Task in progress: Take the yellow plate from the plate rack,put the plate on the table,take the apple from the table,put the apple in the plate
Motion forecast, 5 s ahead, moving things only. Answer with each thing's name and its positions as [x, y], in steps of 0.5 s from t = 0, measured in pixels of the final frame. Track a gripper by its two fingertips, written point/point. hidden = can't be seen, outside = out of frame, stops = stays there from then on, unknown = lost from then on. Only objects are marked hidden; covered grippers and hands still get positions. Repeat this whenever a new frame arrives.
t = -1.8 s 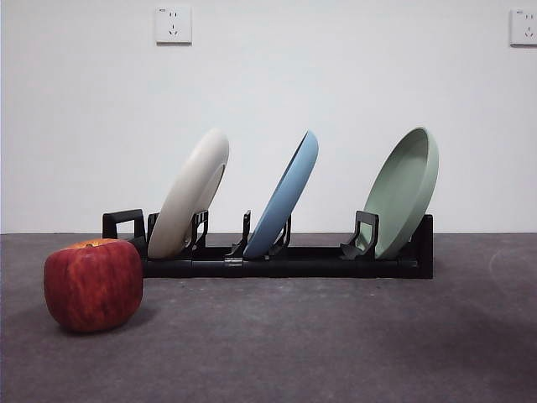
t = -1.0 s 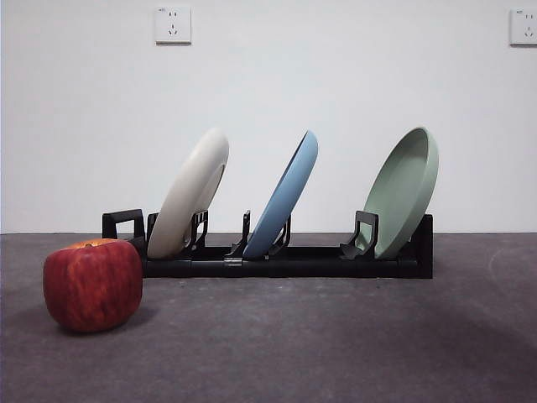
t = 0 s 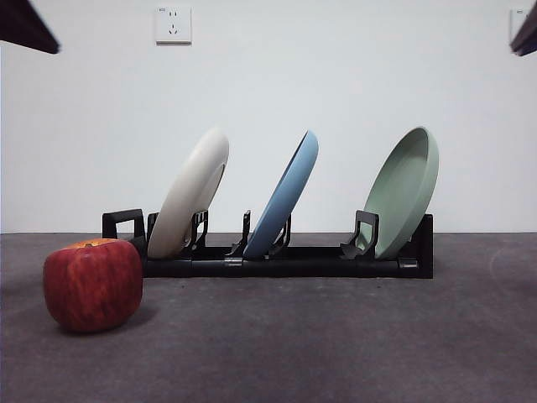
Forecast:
pale cream plate: [189, 193] [189, 193] [188, 191] [167, 128] [163, 50] [239, 29] [289, 136] [285, 289] [291, 318] stops
left gripper: [56, 52]/[60, 47] [146, 66]/[170, 46] [200, 136]/[227, 126] [200, 79]/[216, 79] outside outside [349, 82]/[365, 92] [353, 277]/[367, 287] [344, 317]/[380, 340] outside outside
right gripper: [512, 49]/[519, 55] [482, 38]/[530, 71] [482, 37]/[530, 70] [479, 15]/[527, 48] outside outside outside outside outside outside outside

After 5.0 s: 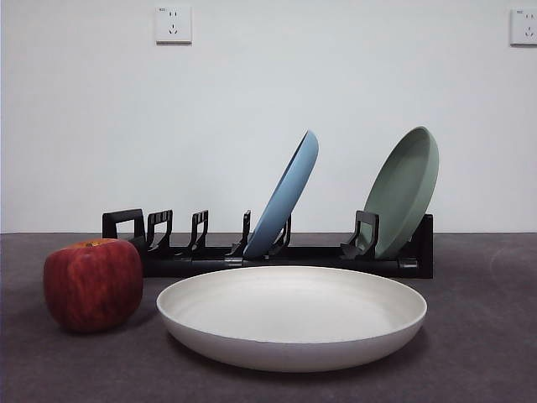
red apple: [93, 285] [93, 285] [94, 285] [102, 255] [229, 107] [322, 57] [324, 178] [315, 274] [314, 276] [310, 280] [308, 282]
right gripper: outside [23, 162]/[121, 171] [27, 258]/[127, 241] [42, 283]/[137, 253] [180, 120]/[261, 113] [277, 67]/[351, 73] [278, 196]/[352, 189] [269, 295]/[346, 277] [268, 298]/[346, 279] [257, 248]/[334, 245] [263, 161]/[327, 173]

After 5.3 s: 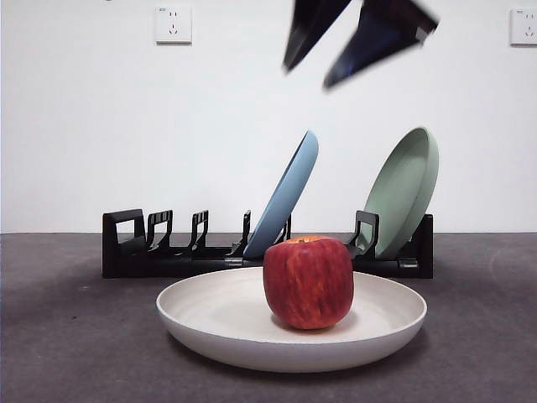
left gripper: outside outside [85, 62]/[90, 55] [40, 148]/[46, 139] [29, 141]/[35, 133] outside outside outside outside outside outside
right gripper: [287, 70]/[326, 86] outside [478, 77]/[482, 83] [484, 161]/[487, 170] [484, 161]/[487, 170] [484, 161]/[487, 170] [484, 161]/[487, 170] [484, 161]/[487, 170] [484, 161]/[487, 170] outside outside

